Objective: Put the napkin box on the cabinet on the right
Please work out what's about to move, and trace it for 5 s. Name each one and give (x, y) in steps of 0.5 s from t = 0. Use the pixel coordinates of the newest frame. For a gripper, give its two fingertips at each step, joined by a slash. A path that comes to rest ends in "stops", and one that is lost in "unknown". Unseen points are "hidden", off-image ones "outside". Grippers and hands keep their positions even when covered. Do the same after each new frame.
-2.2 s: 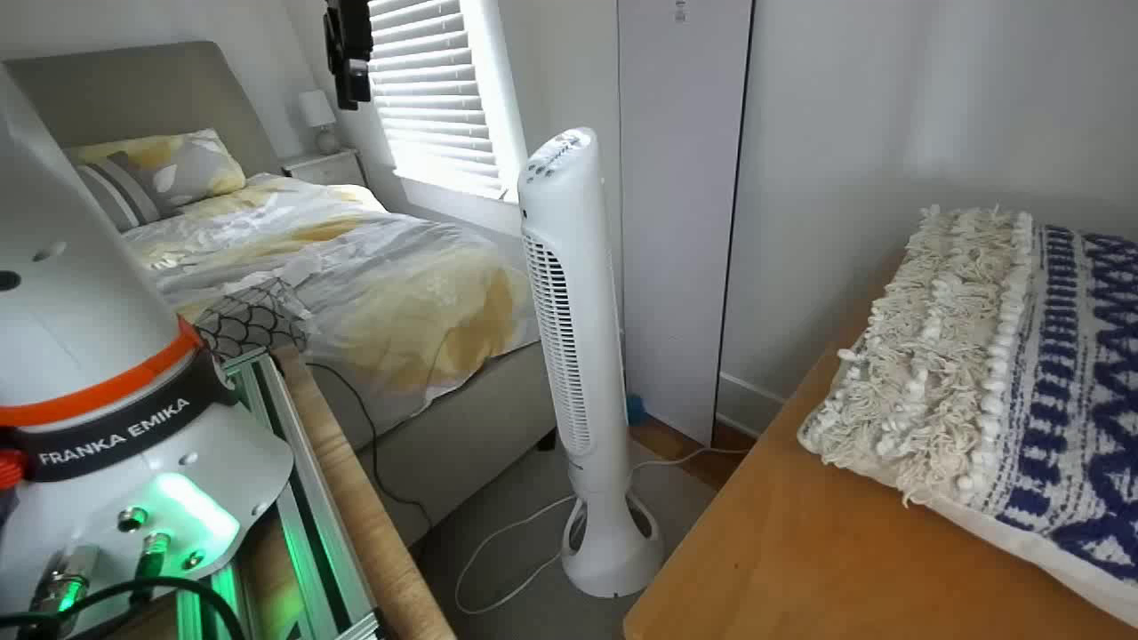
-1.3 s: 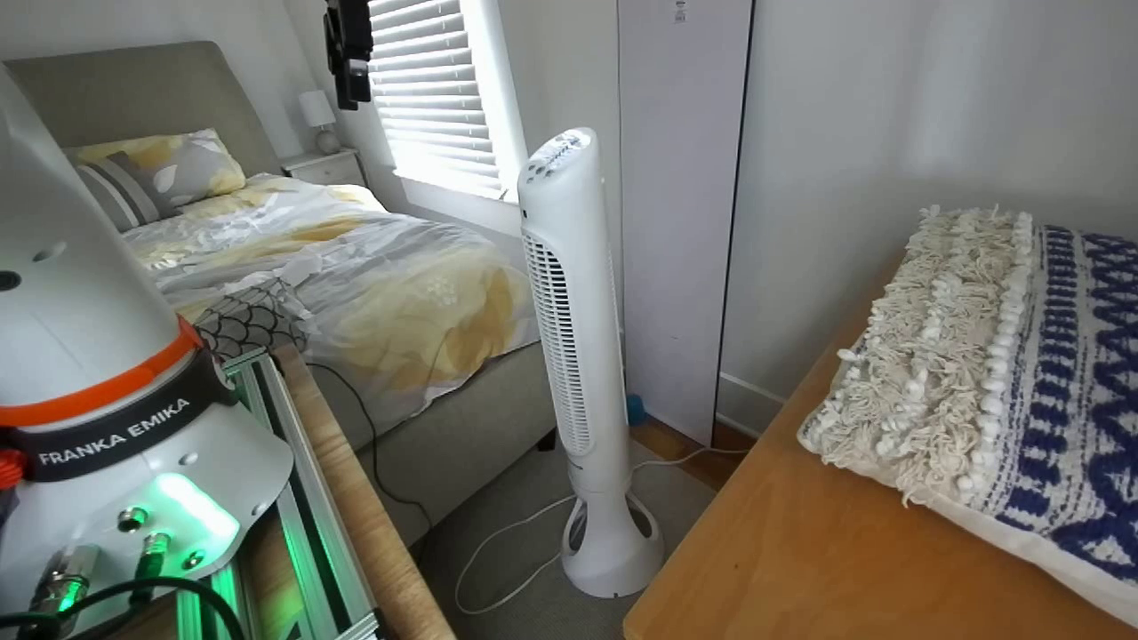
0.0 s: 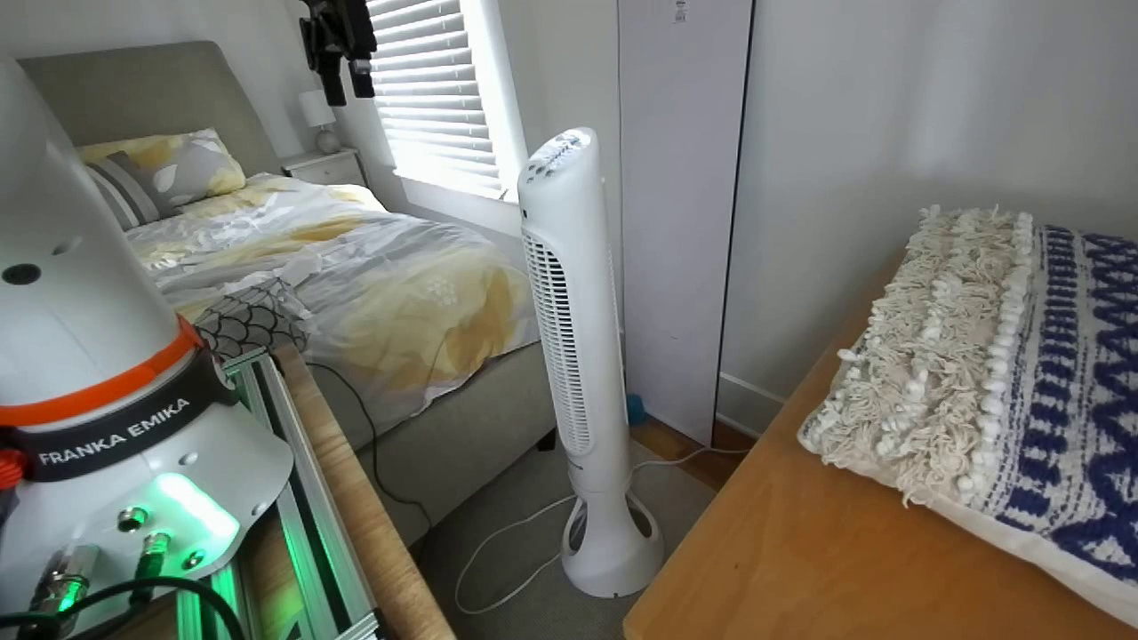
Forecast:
gripper: (368, 98)/(340, 107) (369, 97)/(340, 106) (369, 97)/(340, 106) (369, 98)/(340, 107) (370, 98)/(340, 107) (382, 126)/(342, 129) (374, 181)/(327, 174) (340, 234)/(287, 219) (341, 233)/(287, 217) (329, 256)/(276, 239) (308, 289)/(259, 266)

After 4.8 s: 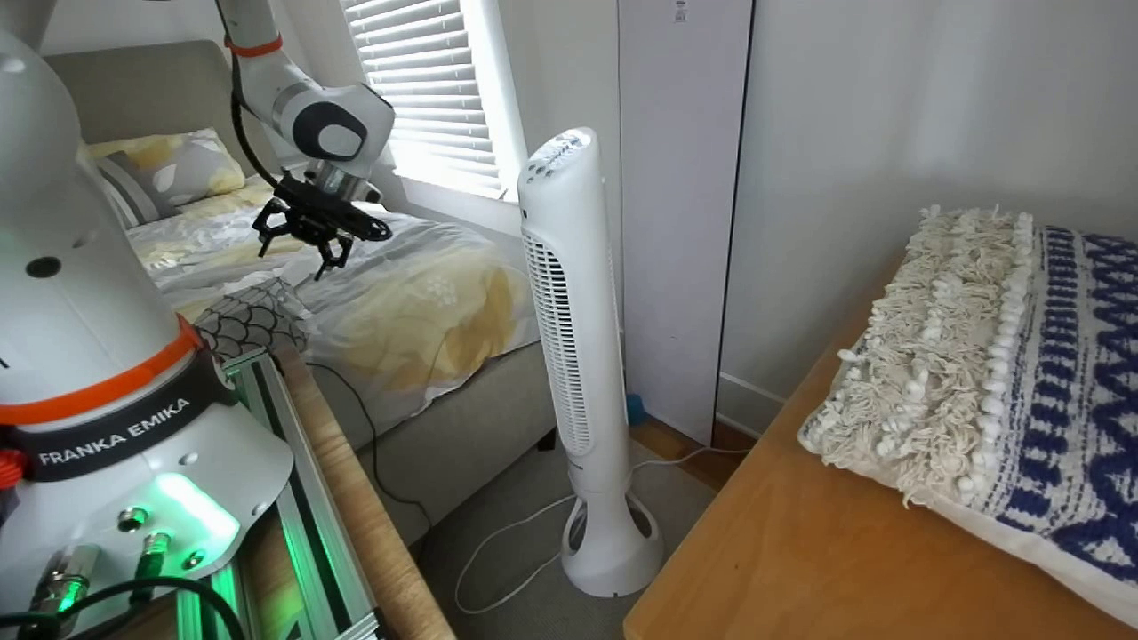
scallop-patterned tissue box: (249, 331) (249, 331) (243, 333) (239, 332) (234, 319) (202, 268) (221, 225) (268, 199) (311, 188) (335, 164) (349, 163)
gripper: (316, 278)/(265, 257) (298, 300)/(252, 274) (277, 313)/(237, 284) (258, 298)/(243, 286) (241, 279)/(239, 277) (202, 228)/(200, 227) (197, 178)/(195, 177) (240, 177)/(238, 176) (291, 165)/(289, 165) (331, 123)/(329, 122) (337, 109)/(337, 109)

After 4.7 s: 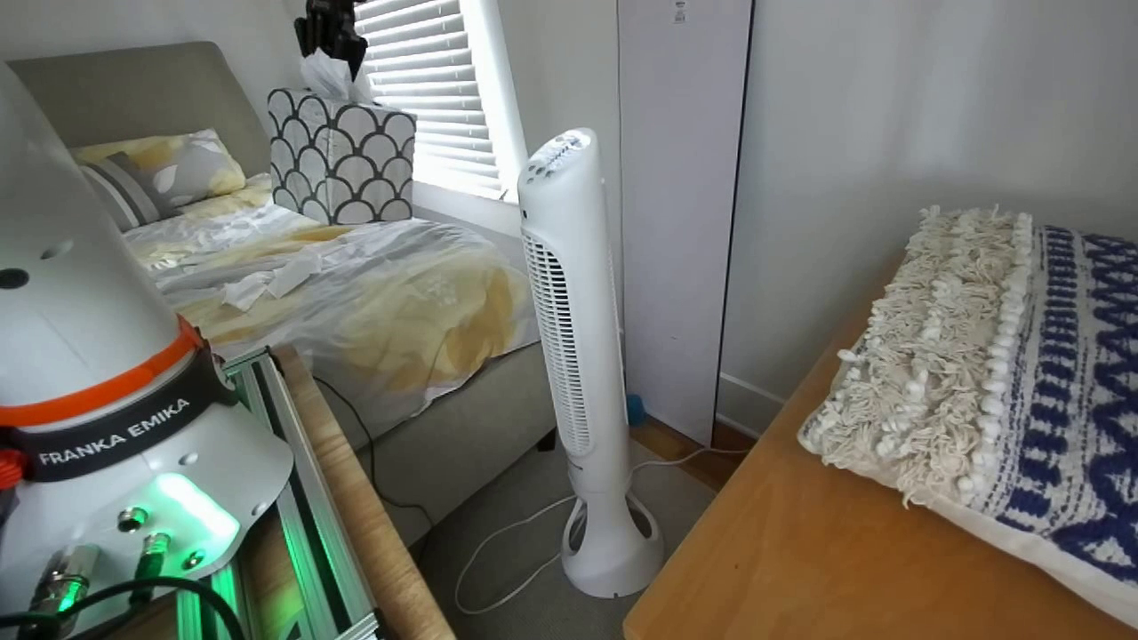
scallop-patterned tissue box: (341, 155) (352, 167) (357, 170) (377, 169) (477, 211) (578, 342) (661, 480) (762, 541) (832, 564) (864, 572) (864, 572)
gripper: (330, 116)/(329, 115) (342, 113)/(341, 112) (362, 100)/(363, 99) (367, 101)/(367, 100) (500, 115)/(501, 113) (609, 251)/(610, 248) (706, 367)/(709, 363) (819, 428)/(823, 424) (868, 435)/(876, 424) (869, 439)/(921, 379) (771, 259)/(801, 197)

